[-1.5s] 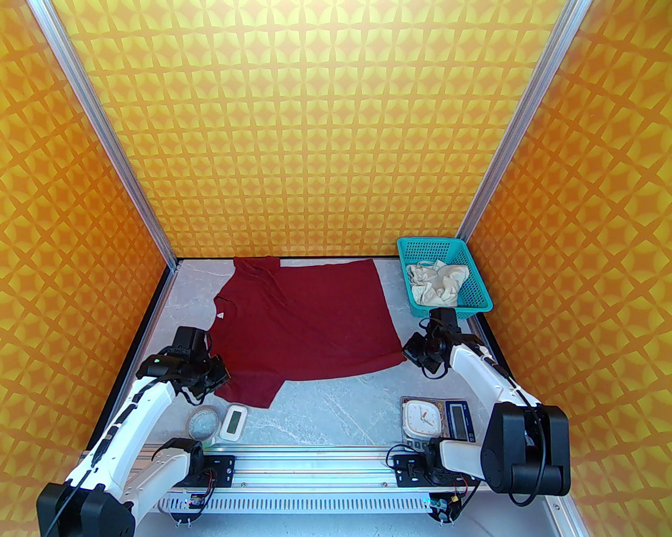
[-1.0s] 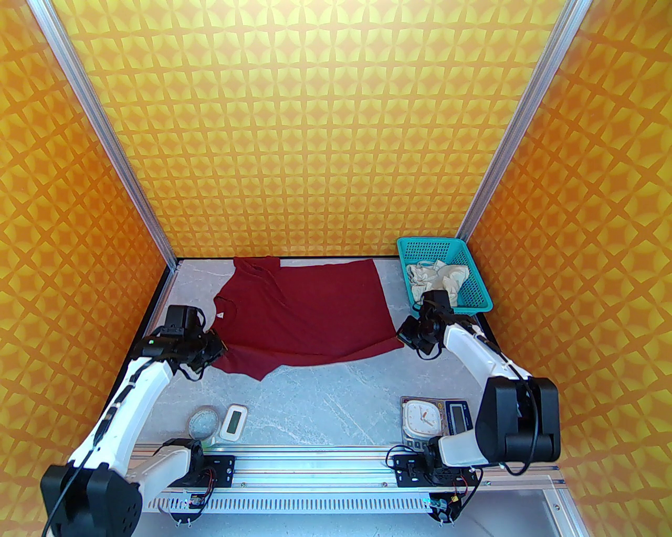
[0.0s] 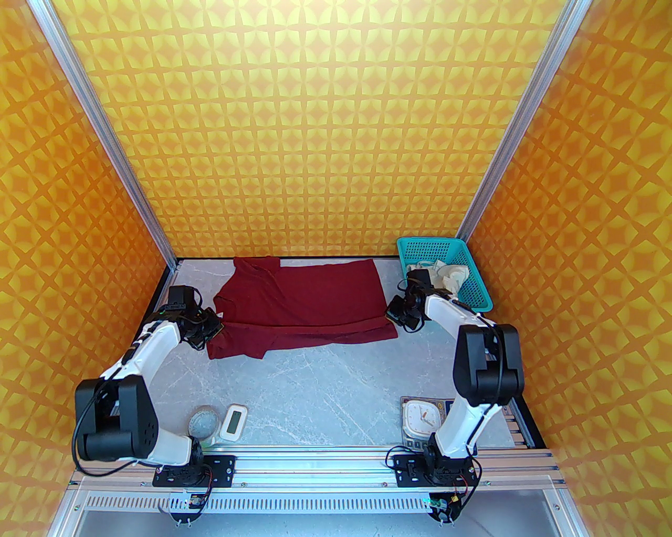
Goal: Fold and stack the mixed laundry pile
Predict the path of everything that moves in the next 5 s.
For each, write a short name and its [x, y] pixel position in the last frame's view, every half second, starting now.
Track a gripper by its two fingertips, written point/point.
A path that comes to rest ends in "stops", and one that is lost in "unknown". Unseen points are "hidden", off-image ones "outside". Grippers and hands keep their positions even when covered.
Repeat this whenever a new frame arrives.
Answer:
left gripper: [220, 323]/[223, 326] [226, 324]/[229, 330] [232, 325]/[236, 333] [237, 326]/[243, 337] [242, 324]/[248, 334] [252, 332]/[257, 344] [265, 343]/[262, 358] [261, 350]/[260, 355] [262, 331]/[262, 335] [265, 326]/[265, 329] [264, 312]/[264, 315]
right gripper: [385, 314]/[387, 317] [379, 311]/[382, 315] [373, 309]/[377, 314] [368, 306]/[372, 313] [362, 298]/[365, 305] [353, 300]/[351, 308] [351, 314]/[350, 322] stops

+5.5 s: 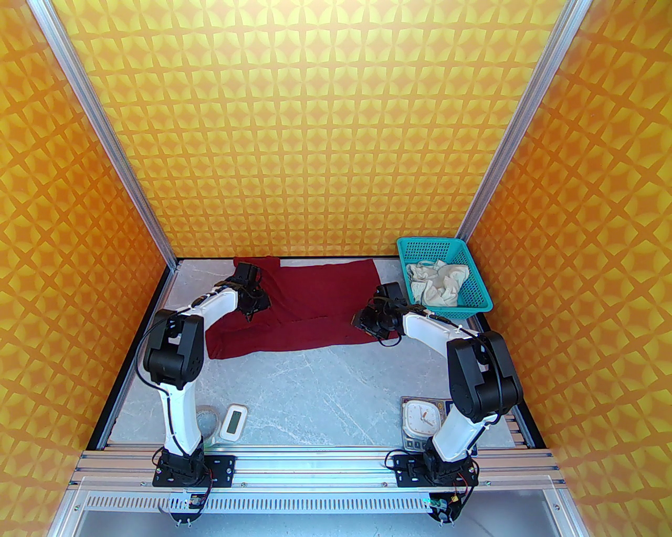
dark red t-shirt: [297, 307] [297, 307] [297, 307] [297, 308] [295, 309] [293, 309] [293, 309] [294, 311] [296, 321] [297, 338] [297, 338]
left gripper: [267, 301]/[268, 305] [251, 301]/[256, 312] [227, 335]/[231, 348] [221, 337]/[222, 348] [214, 336]/[215, 344] [208, 331]/[213, 343] [210, 346]/[211, 351] [209, 351]/[208, 354] [203, 359]/[202, 362] [201, 370]/[200, 374] [209, 317]/[214, 329]
right gripper: [356, 315]/[355, 324] [367, 319]/[365, 328] [379, 322]/[378, 332] [377, 321]/[377, 332] [380, 325]/[381, 334] [385, 326]/[384, 335] [385, 334]/[386, 338] [386, 341]/[388, 344] [392, 364]/[394, 367] [397, 382]/[399, 387] [386, 339]/[384, 350]

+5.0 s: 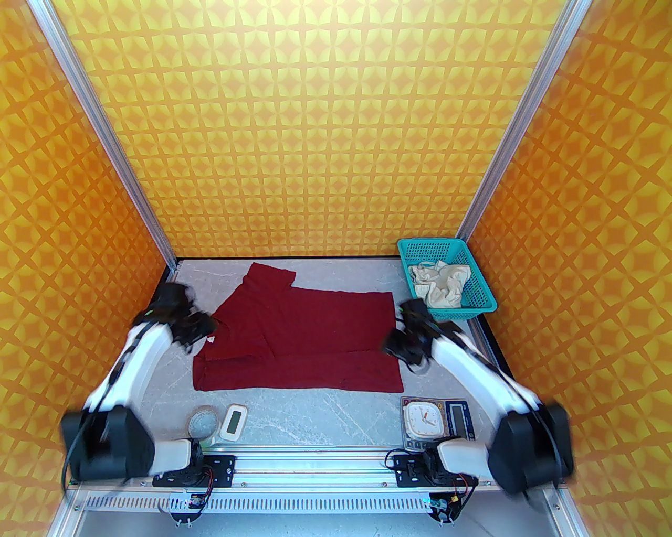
dark red t-shirt: [297, 338] [290, 340] [282, 343] stops
left gripper: [209, 317]/[214, 329] [216, 339]/[213, 348] [214, 348]/[207, 356] [213, 326]/[215, 337] [218, 313]/[222, 324] [226, 288]/[228, 298] [233, 279]/[235, 290] [240, 275]/[242, 286] [243, 276]/[244, 287] [242, 279]/[243, 284] [235, 273]/[236, 277]
right gripper: [386, 339]/[384, 350] [365, 337]/[365, 344] [350, 334]/[351, 340] [352, 342]/[352, 350] [360, 367]/[360, 374] [354, 333]/[354, 341] [355, 309]/[357, 317] [360, 291]/[361, 299] [364, 293]/[365, 299] stops

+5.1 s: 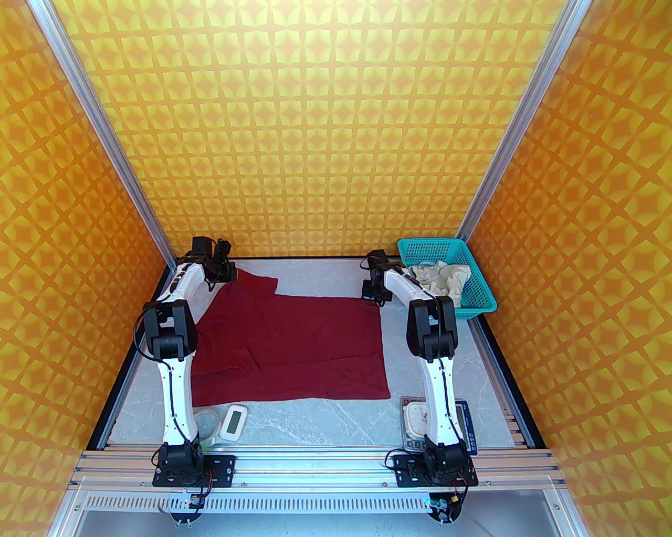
left gripper: [234, 272]/[235, 276] [232, 279]/[232, 283] [236, 281]/[236, 286] [243, 281]/[243, 289] [250, 282]/[250, 292] [251, 285]/[249, 292] [248, 286]/[247, 291] [244, 285]/[243, 289] [240, 298]/[239, 302] [244, 318]/[243, 326] [234, 319]/[236, 330]
right gripper: [364, 296]/[366, 300] [365, 296]/[367, 299] [365, 296]/[367, 299] [365, 297]/[367, 300] [364, 298]/[366, 301] [363, 295]/[366, 298] [363, 295]/[365, 298] [364, 297]/[366, 300] [368, 303]/[370, 306] [369, 318]/[370, 322] [367, 320]/[366, 327]

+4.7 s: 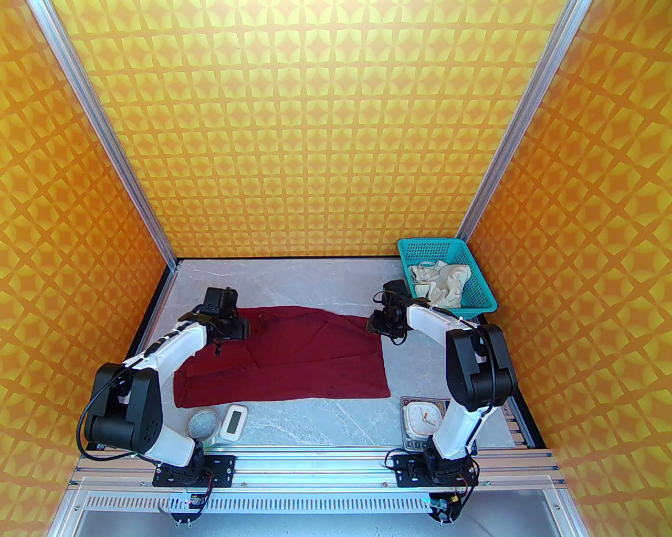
left gripper: [246, 325]/[245, 336] [226, 316]/[230, 326] [224, 312]/[227, 321] [223, 308]/[223, 316] [222, 305]/[220, 312] [222, 305]/[220, 312] [221, 305]/[220, 311] [219, 305]/[218, 310] [217, 304]/[215, 309] [217, 304]/[209, 314] [218, 304]/[203, 319]
right gripper: [369, 325]/[370, 330] [365, 317]/[364, 325] [365, 320]/[368, 333] [365, 324]/[372, 340] [365, 327]/[374, 346] [362, 329]/[370, 350] [362, 330]/[368, 349] [367, 328]/[370, 340] [372, 326]/[374, 333] stops

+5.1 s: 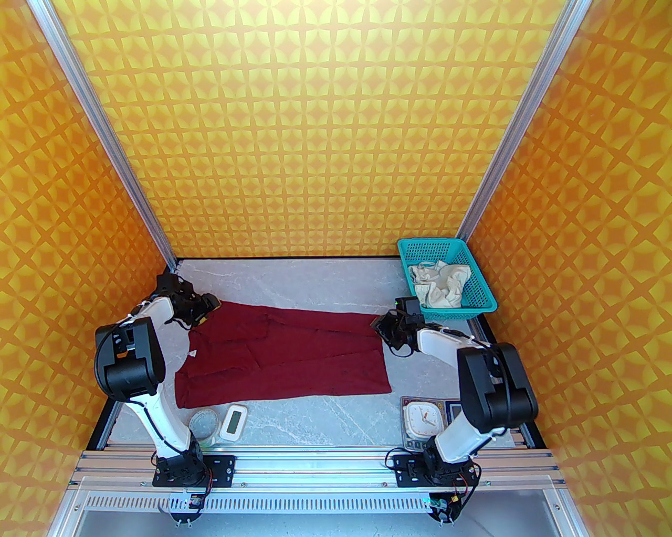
left gripper: [219, 304]/[203, 320] [218, 326]/[201, 341] [219, 333]/[206, 344] [219, 333]/[206, 343] [218, 332]/[206, 342] [217, 326]/[209, 334] [219, 318]/[212, 327] [224, 321]/[215, 328] [226, 324]/[216, 331] [225, 328]/[213, 334] [224, 331]/[210, 337]

